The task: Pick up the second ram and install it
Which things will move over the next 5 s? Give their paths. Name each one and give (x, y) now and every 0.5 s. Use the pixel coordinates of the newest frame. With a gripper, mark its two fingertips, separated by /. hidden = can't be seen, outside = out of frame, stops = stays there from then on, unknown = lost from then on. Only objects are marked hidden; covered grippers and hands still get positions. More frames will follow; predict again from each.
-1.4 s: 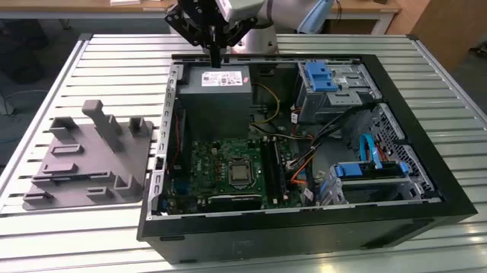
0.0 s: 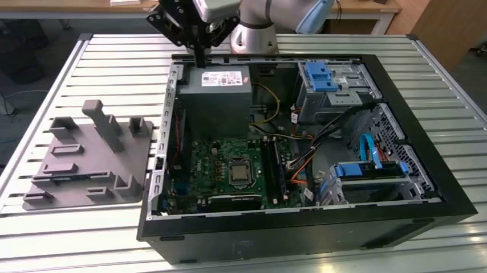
gripper: (200, 69)/(200, 69) (186, 70)/(186, 70) (172, 71)/(172, 71) (158, 72)/(157, 72) (143, 72)/(143, 72) (129, 73)/(129, 73) (115, 74)/(115, 74) (101, 75)/(101, 75) (87, 76)/(87, 76) (74, 78)/(74, 78) (61, 79)/(61, 79)

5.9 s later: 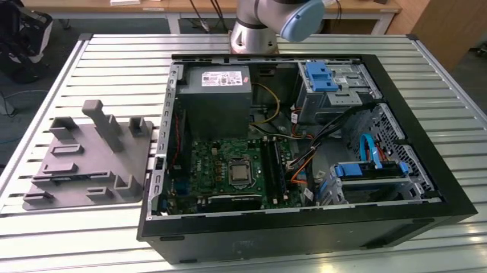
gripper: (43, 82)/(43, 82) (43, 82)/(43, 82) (42, 84)/(41, 84) (38, 90)/(37, 90) (35, 97)/(35, 97) (34, 103)/(34, 103) (34, 108)/(34, 108) (34, 111)/(33, 111) (33, 115)/(33, 115) (33, 117)/(33, 117) (32, 120)/(32, 120)

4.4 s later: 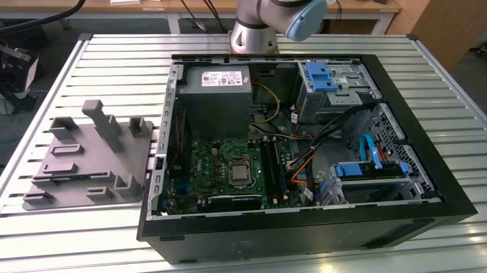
gripper: (33, 117)/(33, 117) (32, 119)/(32, 119) (32, 123)/(31, 123) (31, 126)/(31, 126) (31, 130)/(30, 130) (30, 133)/(30, 133) (30, 136)/(30, 136) (30, 140)/(30, 140) (30, 143)/(29, 143) (30, 146)/(30, 146) (30, 149)/(29, 149)

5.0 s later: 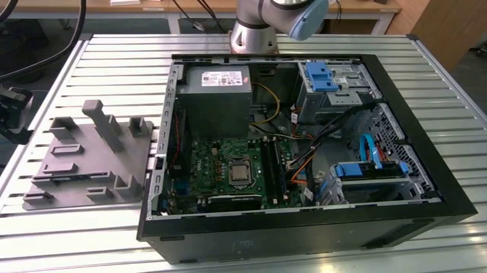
gripper: (30, 149)/(29, 149) (29, 153)/(29, 153) (29, 157)/(29, 157) (27, 163)/(27, 163) (28, 168)/(27, 168) (38, 171)/(38, 171) (47, 171)/(47, 171) (53, 168)/(53, 168) (57, 168)/(57, 168) (57, 171)/(57, 171) (60, 173)/(60, 173)

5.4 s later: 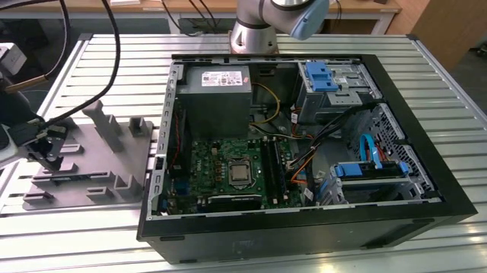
gripper: (62, 173)/(62, 173) (66, 173)/(66, 173) (70, 175)/(69, 175) (71, 176)/(71, 176) stops

